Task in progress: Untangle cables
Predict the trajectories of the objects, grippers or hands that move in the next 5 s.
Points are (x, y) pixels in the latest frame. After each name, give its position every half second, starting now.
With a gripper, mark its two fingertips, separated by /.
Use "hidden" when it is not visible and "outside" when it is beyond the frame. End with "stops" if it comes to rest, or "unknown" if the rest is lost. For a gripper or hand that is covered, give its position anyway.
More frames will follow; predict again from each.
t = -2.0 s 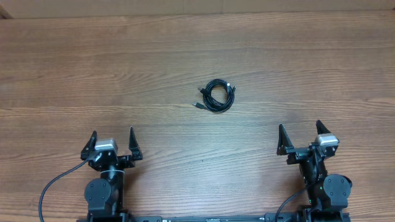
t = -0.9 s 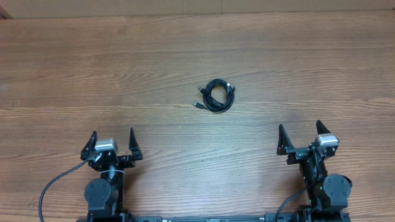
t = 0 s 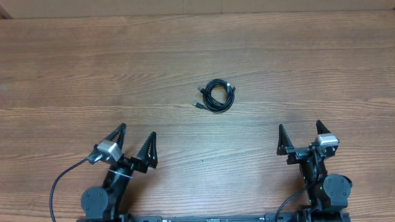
robot's left gripper: (125, 125)/(152, 132) (105, 116)/(143, 136) (130, 99)/(161, 111) (175, 104)/(205, 115) (190, 98)/(220, 94) (195, 108)/(221, 96) (198, 106)/(219, 98) (192, 105)/(215, 97) (187, 91)/(216, 86) (160, 85)/(191, 75) (143, 82)/(172, 68)
robot's right gripper: (283, 125)/(316, 121) (283, 125)/(316, 121) (283, 125)/(316, 121) (283, 125)/(316, 121) (283, 125)/(316, 121) (283, 125)/(316, 121) (283, 125)/(316, 121) (283, 125)/(316, 121) (264, 136)/(290, 121) (279, 142)/(309, 120) (268, 92)/(287, 93)

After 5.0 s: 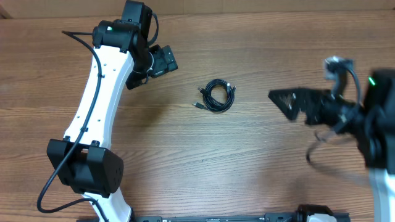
single black cable: (217, 96) (217, 96) (217, 96) (217, 92) (218, 88) (216, 90) (212, 99) (210, 103) (210, 103) (210, 103) (212, 100)
coiled black cable bundle: (217, 96) (217, 96) (217, 96) (217, 93) (217, 90) (215, 91) (211, 100) stops
robot's right gripper: (268, 92)/(287, 93) (231, 92)/(246, 98) (221, 100)/(231, 105) (227, 105)/(228, 106) (226, 89)/(226, 89) (218, 81)/(218, 81) (217, 87)/(219, 88) (214, 92)/(229, 96) (220, 96)/(226, 97) (216, 94)/(226, 94) (220, 96)/(220, 96)

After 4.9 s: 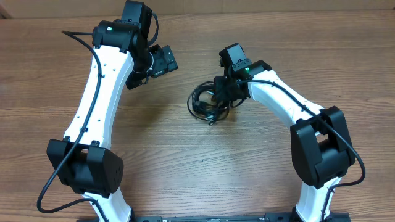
single black cable: (209, 102) (222, 91) (210, 90) (213, 90) (216, 76) (218, 69) (220, 67) (221, 65) (221, 61) (225, 57) (233, 54)
coiled black cable bundle: (209, 102) (222, 96) (208, 96) (210, 101) stops
robot's left gripper: (143, 83)/(172, 68) (143, 83)/(172, 68) (143, 83)/(172, 68) (143, 83)/(172, 68) (143, 83)/(172, 68) (143, 83)/(172, 68) (146, 83)/(174, 69) (199, 74)/(224, 76) (213, 59)/(234, 68) (221, 56)/(229, 59) (216, 62)/(230, 66)
robot's right gripper: (220, 94)/(220, 94) (215, 69)/(215, 69) (213, 60)/(213, 60) (220, 52)/(220, 52) outside (229, 22)/(229, 22) (231, 20)/(231, 21) (234, 6)/(234, 6) outside outside outside

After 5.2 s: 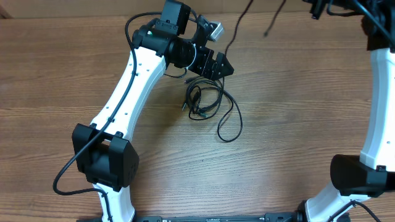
robot's left gripper: (214, 64)/(233, 71) (221, 61)/(235, 70) (228, 58)/(236, 65) (235, 63)/(236, 64) (230, 60)/(240, 68) (220, 54)/(233, 63) (231, 58)/(239, 65) (235, 62)/(235, 62) (230, 56)/(242, 66) (236, 59)/(241, 64) (239, 62)/(239, 62)

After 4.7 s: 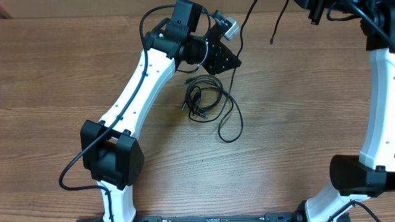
single black cable: (240, 52) (239, 52) (239, 52) (242, 52) (239, 52) (239, 53) (234, 55) (223, 61) (232, 54) (225, 28) (227, 14)
robot's left gripper: (238, 61)/(240, 63) (235, 58)/(245, 67) (238, 60)/(242, 64) (239, 61)/(241, 63) (237, 57)/(246, 65) (243, 62)/(244, 63) (241, 62)/(241, 62) (230, 47)/(230, 47) (226, 1)/(226, 1) outside outside
robot's right gripper: outside outside outside outside outside outside outside outside/(315, 8) outside/(322, 19) stops

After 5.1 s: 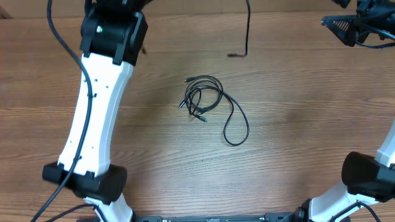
single black cable: (228, 12) (165, 14) (99, 35) (80, 43) (77, 46) (75, 46) (77, 47) (77, 47) (77, 47) (77, 47) (73, 46)
robot's left gripper: outside outside (41, 11)/(43, 6) (39, 54)/(52, 38) (9, 60)/(37, 44) (10, 72)/(38, 63) (33, 63)/(33, 63) (28, 33)/(35, 27) (22, 70)/(43, 53) (22, 70)/(48, 65) (33, 73)/(33, 72)

